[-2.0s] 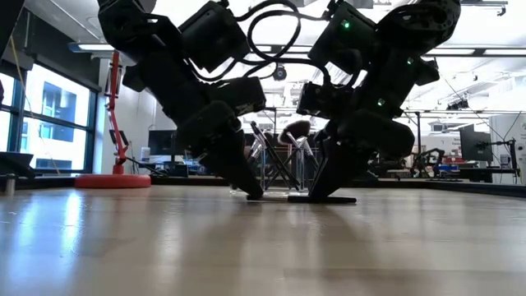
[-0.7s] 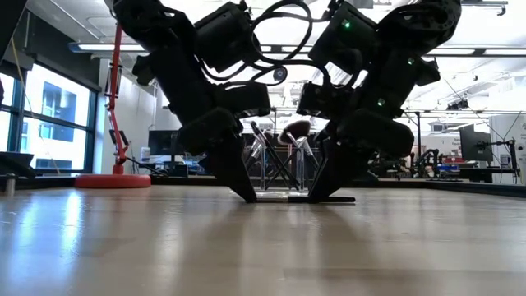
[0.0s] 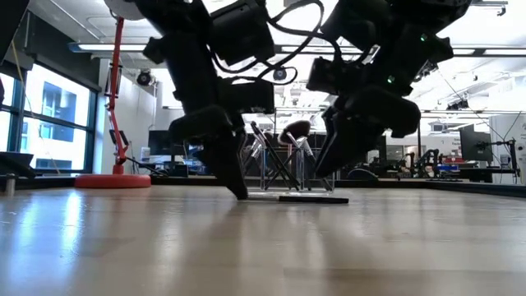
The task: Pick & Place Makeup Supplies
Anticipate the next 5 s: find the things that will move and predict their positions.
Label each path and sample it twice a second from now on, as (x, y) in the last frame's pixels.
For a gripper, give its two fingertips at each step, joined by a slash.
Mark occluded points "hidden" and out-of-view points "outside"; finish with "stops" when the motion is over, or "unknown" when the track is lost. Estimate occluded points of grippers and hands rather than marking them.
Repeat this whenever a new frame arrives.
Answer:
slim black makeup brush: (293, 199) (297, 192) (300, 185) (303, 178) (305, 180) (310, 185) (306, 182) (278, 111) (314, 94) (304, 116) (300, 131)
robot's left gripper: (243, 198)/(243, 198) (239, 198)/(239, 198) (248, 185)/(248, 185) (251, 176)/(251, 176) (251, 175)/(251, 175) (235, 166)/(233, 167) (198, 138)/(198, 135) (193, 98)/(194, 93) (186, 105)/(185, 103) stops
robot's right gripper: (319, 173)/(316, 170) (320, 191)/(314, 186) (308, 185)/(304, 181) (308, 185)/(306, 183) (312, 187)/(311, 187) (320, 193)/(319, 193) (311, 187)/(311, 187) (267, 120)/(268, 121) (306, 97)/(307, 98) (302, 111)/(303, 112) (297, 130)/(298, 131)

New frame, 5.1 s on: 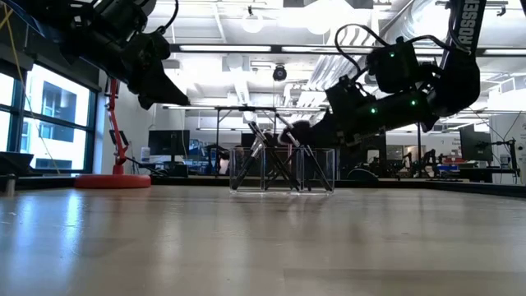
slim black makeup brush: (299, 134) (302, 144) (302, 146) (302, 146) (302, 146) (302, 146) (302, 146) (300, 152) (296, 161) (295, 166) (300, 167)
robot's right gripper: (299, 137)/(299, 138) (297, 132)/(301, 138) (294, 108)/(297, 116) (286, 95)/(288, 97) (273, 111)/(275, 112) (285, 131)/(287, 133) (280, 140)/(282, 140) (280, 152)/(281, 152) stops

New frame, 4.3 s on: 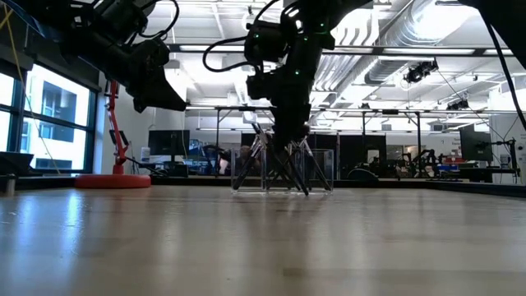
slim black makeup brush: (293, 166) (298, 167) (302, 167) (311, 162) (311, 148) (311, 138) (311, 100) (298, 89) (263, 108) (259, 140) (262, 152)
robot's right gripper: (279, 151)/(280, 152) (280, 151)/(281, 151) (280, 151)/(281, 151) (285, 147)/(285, 148) (284, 137)/(284, 137) (282, 128)/(283, 129) (289, 85)/(289, 86) (299, 55)/(300, 56) (258, 80)/(259, 81) (252, 108)/(254, 109) (255, 92)/(261, 96)

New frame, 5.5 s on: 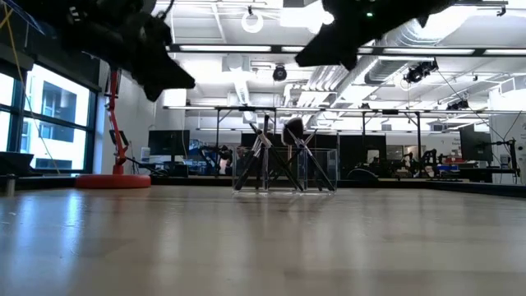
robot's left gripper: (195, 87)/(195, 83) (180, 62)/(180, 61) (145, 56)/(145, 56) (131, 66)/(131, 66) (125, 67)/(125, 67) (126, 70)/(126, 70) stops
robot's right gripper: (293, 60)/(296, 64) (335, 62)/(336, 64) (337, 54)/(337, 54) (337, 53)/(337, 53) (338, 51)/(338, 51) (347, 59)/(347, 59) (393, 67)/(393, 67) (418, 62)/(418, 62) (423, 69)/(423, 69) (421, 74)/(421, 74) (421, 74)/(421, 74)

